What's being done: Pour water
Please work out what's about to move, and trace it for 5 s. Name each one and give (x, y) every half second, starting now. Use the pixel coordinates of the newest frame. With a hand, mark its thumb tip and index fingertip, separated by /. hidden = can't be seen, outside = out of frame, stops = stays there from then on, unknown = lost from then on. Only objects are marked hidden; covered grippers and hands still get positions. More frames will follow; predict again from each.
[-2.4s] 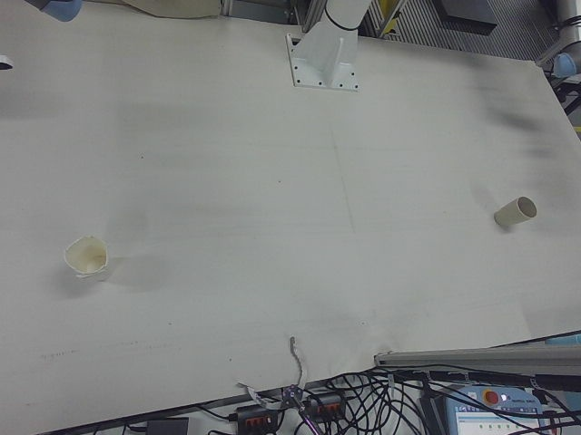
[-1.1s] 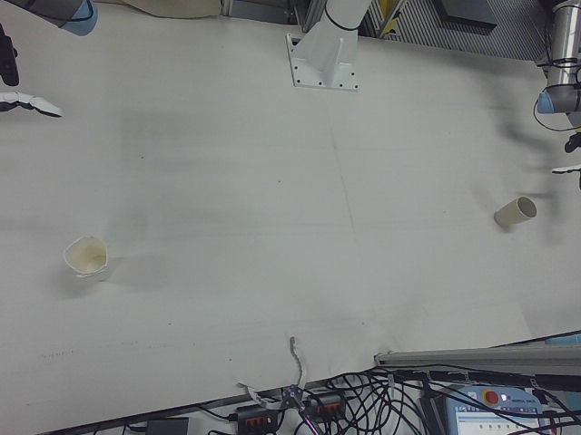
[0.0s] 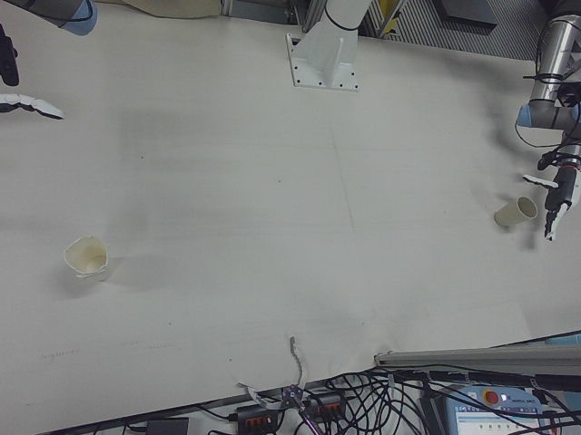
crumpled white paper cup: (88, 258) (88, 258) (88, 258) (88, 258) (88, 258) (88, 258) (88, 258) (89, 258) (94, 256) (112, 253) (133, 244)
beige cylindrical cup: (515, 212) (514, 211) (514, 209) (515, 205) (517, 197) (519, 189) (521, 189) (523, 189) (523, 188) (521, 188) (510, 187)
left robot hand: (64, 117)/(0, 193) (57, 110)/(0, 186) (50, 103)/(0, 180) (39, 124)/(0, 199) (22, 172)/(0, 243) (7, 219)/(1, 285) (39, 224)/(32, 287) (71, 229)/(63, 289) (99, 232)/(94, 289) (117, 231)/(122, 283) (138, 224)/(154, 272)
right robot hand: (523, 178)/(548, 236) (511, 184)/(535, 229) (500, 190)/(521, 222) (496, 191)/(516, 215) (499, 186)/(520, 209) (502, 182)/(523, 202) (503, 181)/(525, 201) (505, 181)/(527, 201) (505, 180)/(528, 200) (503, 181)/(525, 201) (492, 180)/(513, 200)

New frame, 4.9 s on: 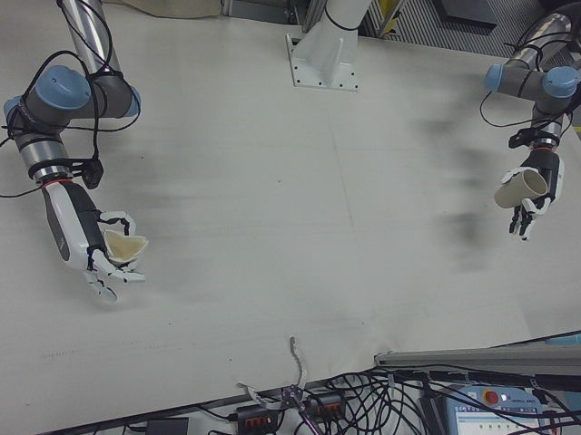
crumpled white paper cup: (125, 250) (153, 228) (224, 200) (356, 161) (365, 157) (348, 160) (324, 154) (264, 158) (161, 176) (57, 195) (4, 214)
beige cylindrical cup: (520, 188) (482, 183) (431, 175) (359, 163) (355, 161) (366, 161) (394, 170) (433, 179) (482, 184) (531, 189) (553, 194)
left robot hand: (131, 230)/(143, 278) (159, 206)/(182, 257) (230, 176)/(264, 231) (363, 138)/(405, 199) (371, 137)/(408, 196) (353, 144)/(382, 198) (334, 134)/(352, 202) (277, 134)/(286, 212) (172, 150)/(174, 228) (67, 167)/(63, 245) (16, 186)/(5, 259)
right robot hand: (502, 181)/(524, 201) (465, 176)/(483, 196) (414, 166)/(427, 188) (342, 151)/(351, 174) (339, 149)/(347, 174) (350, 150)/(358, 175) (376, 160)/(387, 184) (415, 169)/(430, 192) (465, 175)/(483, 196) (515, 181)/(536, 201) (538, 185)/(558, 205)

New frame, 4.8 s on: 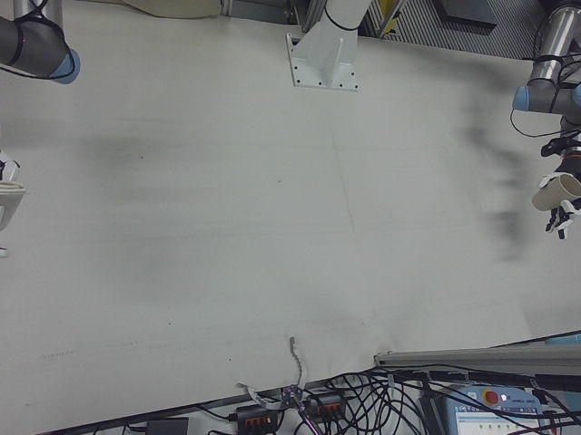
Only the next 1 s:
crumpled white paper cup: (4, 205) (5, 223) (6, 242)
beige cylindrical cup: (556, 192) (549, 196) (542, 199)
left robot hand: (14, 175)/(6, 253) (19, 198)/(4, 264) (24, 221)/(2, 276)
right robot hand: (540, 184)/(563, 203) (537, 185)/(553, 207) (533, 186)/(543, 211)

